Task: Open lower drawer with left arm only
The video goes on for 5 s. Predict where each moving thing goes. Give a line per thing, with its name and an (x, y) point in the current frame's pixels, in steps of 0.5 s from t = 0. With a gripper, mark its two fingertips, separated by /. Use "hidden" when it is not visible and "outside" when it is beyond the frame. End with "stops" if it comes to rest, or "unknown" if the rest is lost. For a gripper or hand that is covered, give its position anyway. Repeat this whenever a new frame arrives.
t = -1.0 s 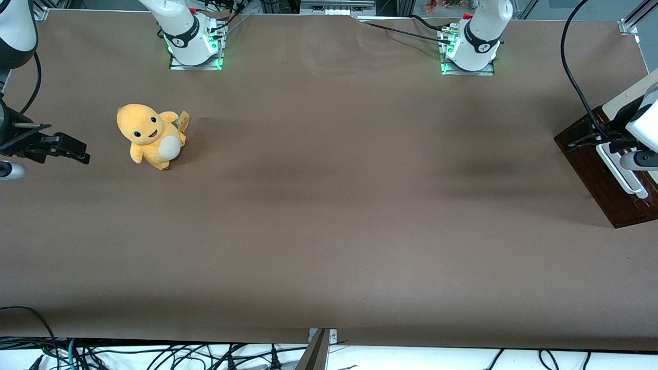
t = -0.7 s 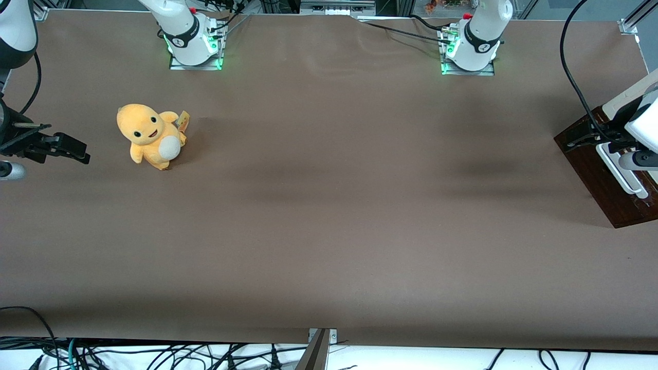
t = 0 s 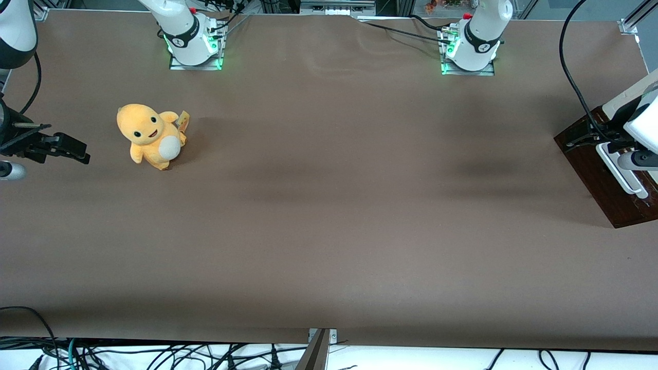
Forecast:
gripper: (564, 147)/(606, 148) (564, 147)/(606, 148) (564, 147)/(606, 148) (563, 147)/(606, 148) (555, 151)/(596, 152) (540, 157)/(579, 154) (566, 161)/(604, 159) (586, 162)/(622, 163) (594, 162)/(624, 163) (610, 161)/(622, 161) (606, 163)/(618, 164)

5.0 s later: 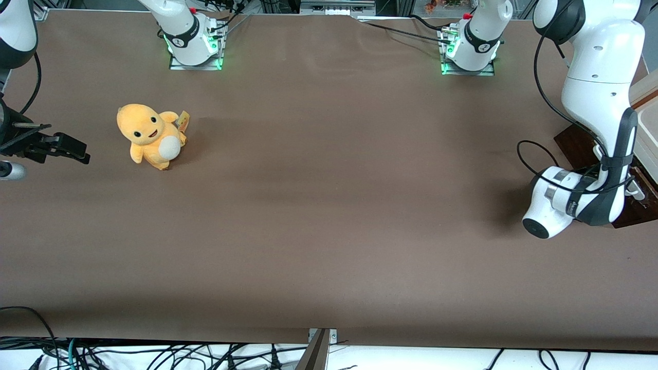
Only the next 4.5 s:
dark wooden lower drawer with white handle: (633, 168) (629, 169) (622, 171) (619, 172) stops
gripper: (606, 162)/(619, 163) (602, 165)/(613, 166) (593, 169)/(604, 170) (587, 171)/(598, 172) (584, 172)/(595, 173) (564, 178)/(596, 182) (543, 184)/(581, 184) (534, 190)/(572, 187) (567, 193)/(606, 187) (574, 147)/(619, 152)

